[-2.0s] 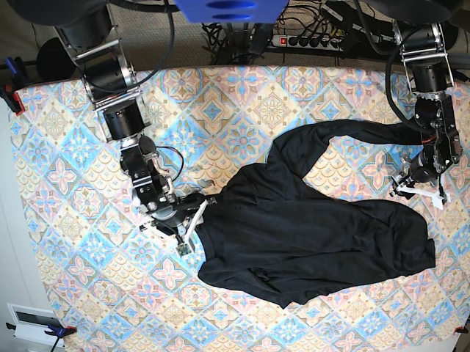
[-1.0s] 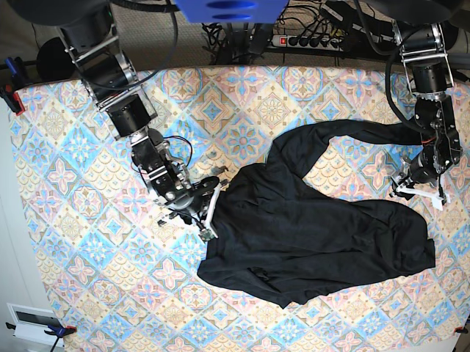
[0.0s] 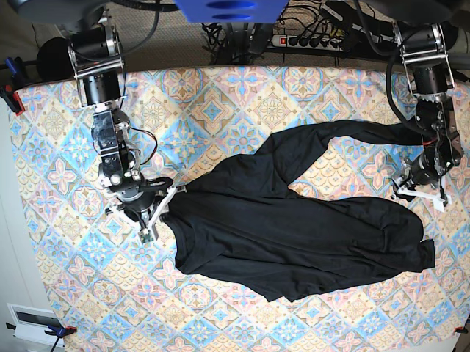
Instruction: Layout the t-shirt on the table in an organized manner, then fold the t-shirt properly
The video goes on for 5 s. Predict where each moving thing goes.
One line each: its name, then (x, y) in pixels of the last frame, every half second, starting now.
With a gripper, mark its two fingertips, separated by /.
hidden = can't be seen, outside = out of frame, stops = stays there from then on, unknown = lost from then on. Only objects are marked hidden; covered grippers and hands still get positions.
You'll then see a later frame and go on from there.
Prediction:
black long-sleeved t-shirt: (301, 221) (301, 221) (301, 221) (303, 219) (320, 181) (324, 172) (324, 172) (324, 172) (322, 177) (321, 185) (320, 193)
robot's left gripper: (409, 189)/(396, 198) (374, 230)/(358, 235) (349, 228)/(333, 225) (331, 183)/(331, 183) (351, 100)/(351, 100) (360, 95)/(360, 95) (357, 99)/(356, 99) (356, 103)/(356, 103) (356, 113)/(355, 113) (356, 130)/(355, 130) (335, 118)/(335, 118)
robot's right gripper: (160, 215)/(151, 217) (153, 223)/(142, 225) (154, 224)/(144, 226) (162, 224)/(151, 227) (185, 243)/(175, 248) (223, 241)/(214, 247) (220, 230)/(200, 242) (211, 223)/(192, 233) (239, 215)/(226, 225) (231, 238)/(230, 239) (206, 301)/(205, 301)

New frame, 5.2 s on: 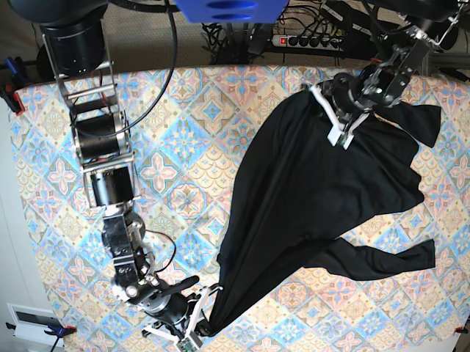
black long-sleeved t-shirt: (319, 197) (321, 219) (323, 241) (319, 239) (312, 237) (296, 233) (266, 227) (263, 226) (266, 222) (268, 218) (262, 208)
robot's left gripper: (312, 111)/(312, 111) (297, 191)/(297, 191) (351, 248)/(350, 248) (346, 211)/(345, 211) (358, 123)/(357, 123) (367, 147)/(367, 147) (371, 213)/(371, 213) (359, 239)/(359, 239) (358, 246)/(358, 246) (339, 268)/(330, 270) (317, 268)/(303, 270)
robot's right gripper: (205, 324)/(204, 325) (179, 343)/(179, 343) (147, 319)/(146, 319) (144, 309)/(143, 310) (150, 301)/(149, 301) (124, 284)/(123, 284) (96, 253)/(96, 253) (101, 242)/(100, 242) (114, 228)/(113, 229) (139, 143)/(139, 143) (136, 92)/(136, 92)

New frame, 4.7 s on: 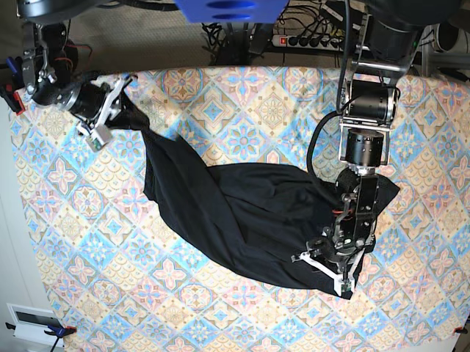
black long-sleeved t-shirt: (266, 216) (261, 205) (258, 204) (242, 201) (279, 173) (291, 167) (292, 167) (292, 167) (296, 167) (292, 162) (289, 158)
robot's left gripper: (327, 264)/(314, 267) (307, 268)/(294, 270) (312, 238)/(299, 241) (319, 239)/(318, 239) (382, 158)/(381, 158) (389, 143)/(384, 144) (389, 152)/(382, 156) (399, 188)/(392, 192) (403, 194)/(396, 199) (396, 205)/(390, 211) (339, 230)/(331, 235)
robot's right gripper: (145, 119)/(145, 119) (124, 84)/(123, 85) (122, 103)/(114, 111) (124, 167)/(115, 175) (162, 199)/(153, 206) (234, 201)/(226, 208) (244, 193)/(229, 207) (240, 182)/(226, 194) (257, 191)/(257, 192) (262, 122)/(262, 122) (249, 87)/(249, 87)

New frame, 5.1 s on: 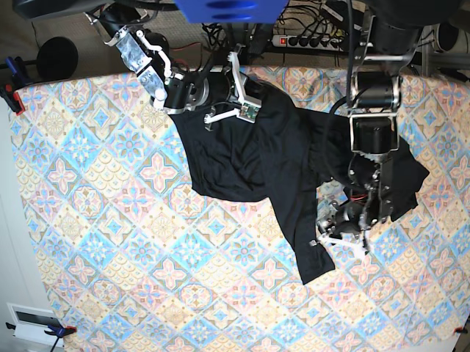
black long-sleeved t-shirt: (289, 158) (290, 156) (287, 149) (288, 143) (290, 142) (290, 141) (290, 141) (290, 141) (291, 139) stops
robot's left gripper: (329, 230)/(321, 235) (290, 234)/(287, 235) (353, 226)/(352, 226) (437, 159)/(437, 159) (429, 134)/(424, 137) (435, 173)/(423, 181) (394, 209)/(380, 217) (377, 209)/(376, 210) (444, 171)/(443, 171) (453, 120)/(453, 120) (450, 113)/(449, 113)
robot's right gripper: (253, 86)/(252, 90) (242, 100)/(235, 112) (234, 130)/(226, 141) (231, 157)/(223, 168) (227, 156)/(219, 166) (218, 192)/(209, 201) (207, 193)/(195, 204) (202, 192)/(191, 204) (204, 194)/(193, 206) (235, 178)/(225, 192) (227, 188)/(218, 202)

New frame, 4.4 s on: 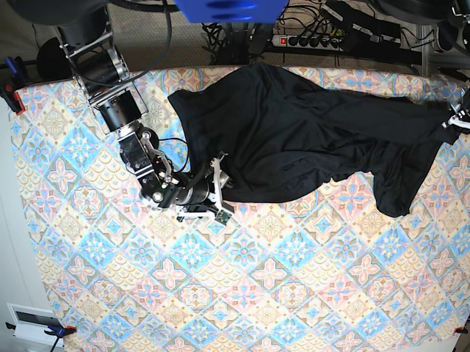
black long-sleeved t-shirt: (294, 136) (294, 136) (294, 136) (288, 144) (275, 164) (271, 168) (271, 168) (269, 168) (270, 168) stops
robot's left gripper: (455, 127)/(454, 127) (449, 109)/(448, 110) (453, 139)/(453, 140) (452, 133)/(447, 138) (451, 139)/(443, 148) (378, 207)/(368, 217) (349, 201)/(342, 205) (390, 195)/(389, 195) (428, 166)/(427, 166) (426, 160)/(426, 160) (392, 196)/(383, 208)
robot's right gripper: (227, 180)/(217, 193) (223, 188)/(214, 202) (220, 187)/(211, 200) (206, 207)/(206, 208) (151, 238)/(150, 238) (126, 240)/(125, 241) (126, 239)/(126, 240) (126, 239)/(126, 240) (129, 233)/(128, 234) (153, 208)/(153, 208) (153, 208)/(152, 209)

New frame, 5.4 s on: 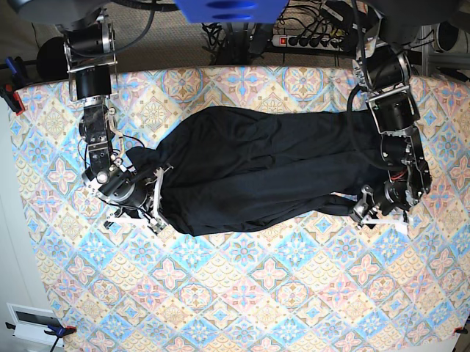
black long-sleeved t-shirt: (273, 168) (273, 168) (267, 174) (269, 177) (272, 180) (272, 180) (272, 180) (272, 180) (272, 180) (273, 180) (277, 183)
robot's left gripper: (363, 207)/(353, 219) (343, 214)/(341, 216) (353, 311)/(352, 312) (367, 290)/(354, 300) (384, 210)/(369, 220) (372, 199)/(355, 205) (379, 196)/(369, 199) (393, 190)/(378, 195) (402, 182)/(389, 188) (380, 198)/(374, 200) (389, 236)/(388, 237)
robot's right gripper: (153, 208)/(152, 209) (153, 209)/(152, 209) (144, 219)/(143, 219) stops

